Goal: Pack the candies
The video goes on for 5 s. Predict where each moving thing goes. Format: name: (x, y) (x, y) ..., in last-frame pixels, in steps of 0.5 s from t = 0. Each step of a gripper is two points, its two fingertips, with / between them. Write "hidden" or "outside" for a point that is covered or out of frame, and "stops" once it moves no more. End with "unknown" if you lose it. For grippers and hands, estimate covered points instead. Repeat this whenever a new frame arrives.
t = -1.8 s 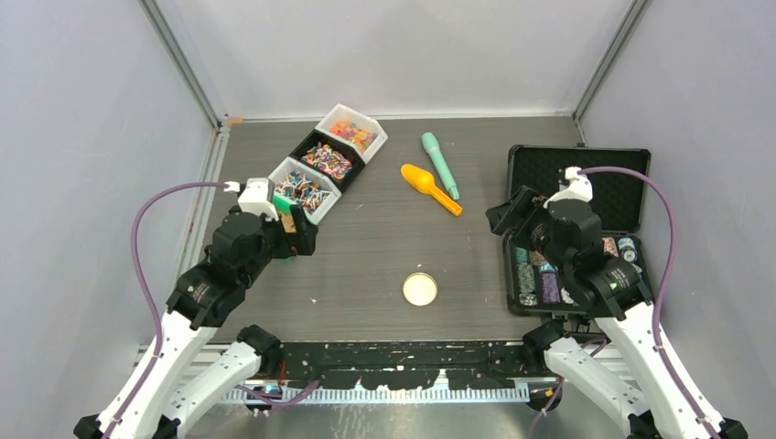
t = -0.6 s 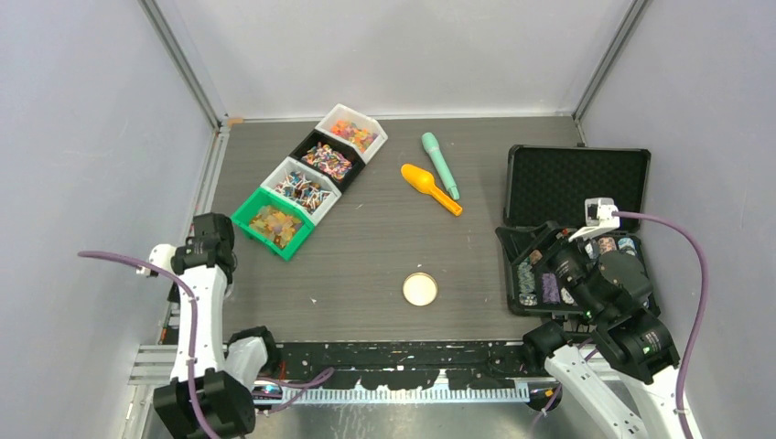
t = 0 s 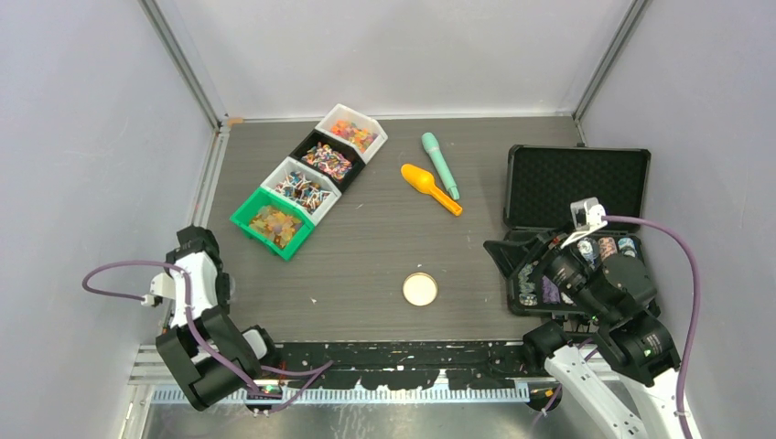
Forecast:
clear plastic jar: (222, 287) (222, 284) (226, 246) (301, 224) (371, 237) (390, 238) (403, 239) stops
robot's left gripper: (222, 316)/(222, 300) (219, 304)/(219, 303) (211, 262)/(211, 261) (286, 219)/(287, 219) (356, 232)/(357, 232) (375, 233)/(377, 233) (390, 233)/(402, 236) (359, 191)/(395, 194) (298, 215)/(336, 225) (285, 219)/(323, 230) (281, 220)/(320, 230)
robot's right gripper: (485, 240)/(509, 231) (490, 245)/(514, 234) (505, 230)/(532, 234) (517, 232)/(543, 240) (518, 233)/(544, 242) (517, 233)/(544, 243) (516, 233)/(543, 242) (493, 218)/(521, 226) (449, 200)/(471, 197) (440, 207)/(458, 200) (442, 211)/(456, 205)

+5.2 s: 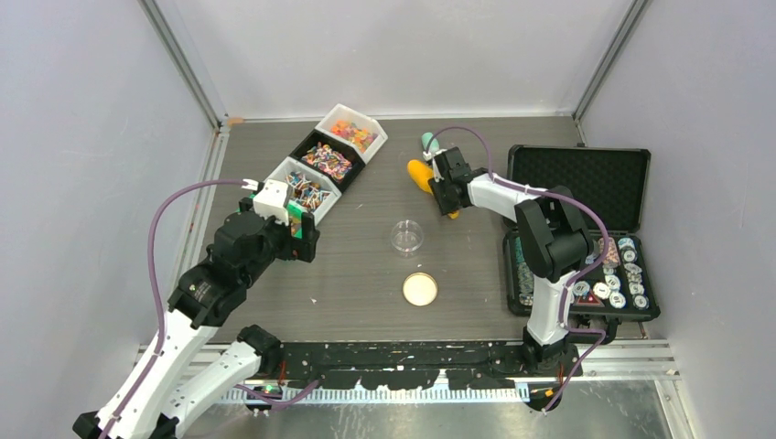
orange scoop: (432, 187) (429, 168) (415, 173) (404, 178) (393, 183) (389, 191) (370, 198) (341, 213) (343, 233) (341, 244) (340, 247)
mint green toy microphone: (440, 165) (450, 161) (459, 159) (468, 156) (478, 155) (488, 153) (495, 153) (502, 153) (508, 153) (514, 153) (522, 154)
robot's left gripper: (280, 220)/(319, 230) (280, 221)/(318, 231) (310, 224)/(343, 226) (349, 187)/(365, 177) (370, 173)/(379, 161) (377, 167)/(378, 165) (352, 183)/(352, 183) (316, 213)/(317, 212) (321, 242)/(321, 241) (317, 254)/(317, 253) (315, 259)/(315, 258)
robot's right gripper: (444, 210)/(453, 206) (441, 197)/(449, 194) (421, 208)/(427, 208) (412, 217)/(413, 218) (404, 226)/(403, 227) (400, 233)/(399, 234) (407, 232)/(412, 229) (418, 221)/(430, 201) (395, 253)/(400, 221) (361, 262)/(362, 234) (352, 252)/(352, 241)

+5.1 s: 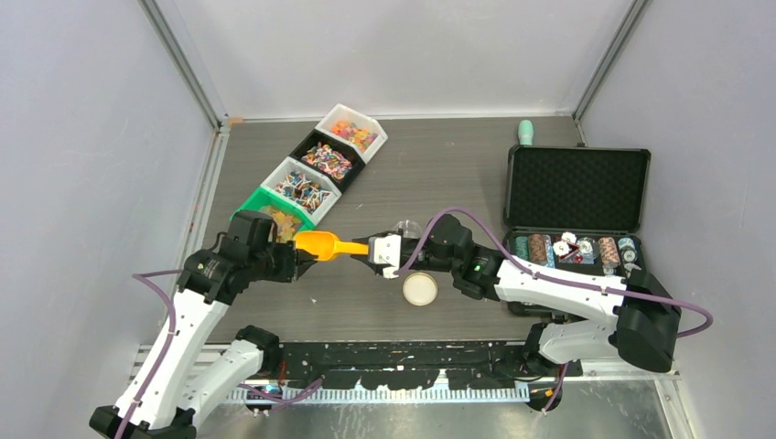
orange scoop: (339, 247) (353, 231) (364, 220) (344, 220) (321, 220) (316, 223) (312, 225) (308, 226) (303, 227) (295, 228) (293, 227)
mint green toy microphone: (524, 154) (530, 155) (536, 156) (543, 157) (550, 158) (560, 160) (569, 162) (572, 165) stops
robot's left gripper: (315, 259)/(315, 258) (293, 270)/(300, 231) (253, 246)/(283, 219) (246, 238)/(282, 219) (220, 249)/(234, 215) (237, 241)/(241, 216) (243, 240)/(246, 224) (245, 237)/(247, 226) (247, 234)/(248, 226) stops
robot's right gripper: (351, 252)/(352, 241) (361, 241)/(364, 230) (376, 227)/(382, 218) (346, 221)/(353, 214) (320, 219)/(326, 212) (314, 224)/(319, 216) (309, 222)/(314, 214) (312, 225)/(315, 216) (304, 226)/(308, 217) stops

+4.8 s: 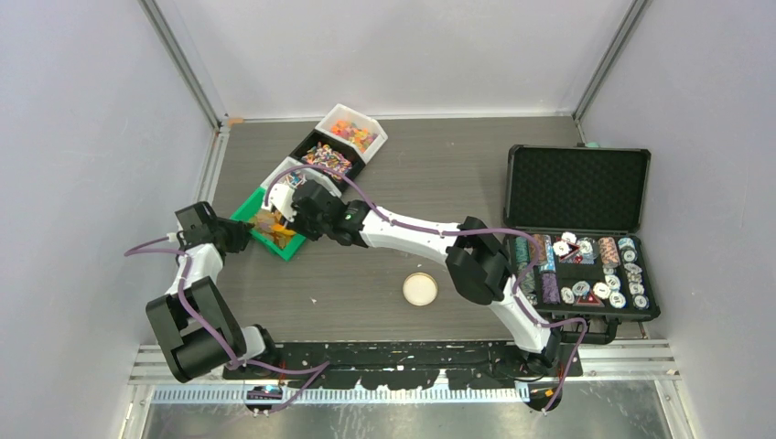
orange scoop: (295, 228) (290, 226) (285, 224) (288, 224) (291, 225) (295, 228) (298, 229) (298, 221) (330, 210) (372, 201) (401, 211)
robot's left gripper: (249, 233)/(250, 226) (249, 233)/(250, 226) (250, 234)/(251, 226) (251, 232)/(251, 227) (252, 232)/(253, 227) (255, 245)/(256, 227) (245, 235)/(251, 202) (248, 224)/(259, 191) (264, 202)/(280, 174) (273, 218)/(293, 195) (275, 228)/(297, 209)
robot's right gripper: (300, 227)/(304, 218) (297, 228)/(301, 220) (293, 227)/(297, 219) (296, 232)/(300, 224) (296, 232)/(300, 224) (300, 235)/(305, 228) (308, 239)/(312, 232) (307, 230)/(312, 222) (342, 224)/(348, 216) (388, 214)/(396, 206) (419, 232)/(427, 224)

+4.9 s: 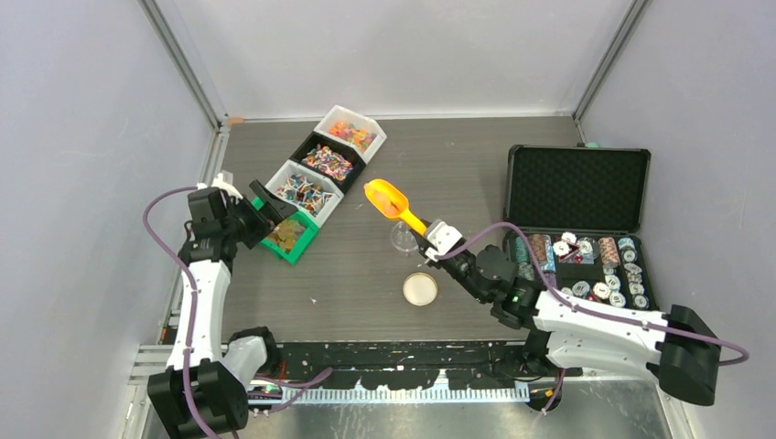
orange scoop: (396, 207) (421, 224) (430, 243) (429, 248) (427, 247) (424, 244) (419, 243) (395, 236) (336, 219) (310, 217) (303, 225)
robot's left gripper: (273, 227)/(295, 207) (280, 232)/(303, 215) (282, 233)/(305, 216) (284, 233)/(307, 217) (281, 234)/(305, 218) (275, 241)/(301, 223) (271, 243)/(299, 225) (249, 251)/(269, 227) (238, 260)/(245, 241) (249, 253)/(254, 238) (254, 256)/(257, 244)
robot's right gripper: (413, 228)/(420, 220) (438, 242)/(445, 234) (444, 258)/(451, 251) (443, 261)/(449, 253) (442, 256)/(449, 248) (444, 252)/(450, 243) (439, 250)/(444, 241) (419, 245)/(424, 235) (338, 219)/(343, 210) (304, 215)/(310, 207) (303, 227)/(309, 219)

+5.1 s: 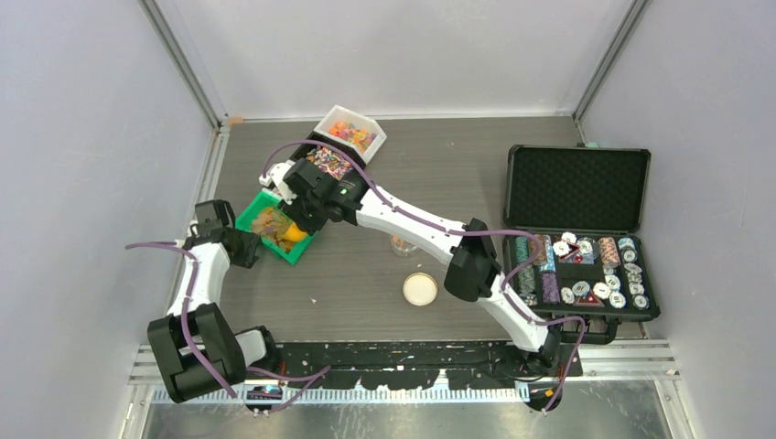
orange scoop: (302, 227) (299, 226) (296, 226) (294, 226) (293, 228) (294, 230) (296, 230) (300, 230) (300, 228) (311, 216) (326, 204)
robot's left gripper: (255, 256)/(259, 245) (252, 258)/(256, 241) (255, 252)/(258, 235) (262, 247)/(264, 236) (261, 245)/(263, 237) (261, 245)/(263, 237) (259, 256)/(263, 237) (247, 250)/(257, 217) (248, 241)/(259, 209) (266, 222)/(275, 190) (270, 212)/(282, 183)
robot's right gripper: (301, 229)/(307, 221) (297, 228)/(302, 220) (295, 228)/(300, 220) (293, 229)/(298, 221) (295, 232)/(300, 224) (300, 235)/(305, 228) (304, 237)/(308, 229) (307, 237)/(311, 229) (309, 238)/(314, 230) (318, 226)/(323, 217) (362, 214)/(369, 205)

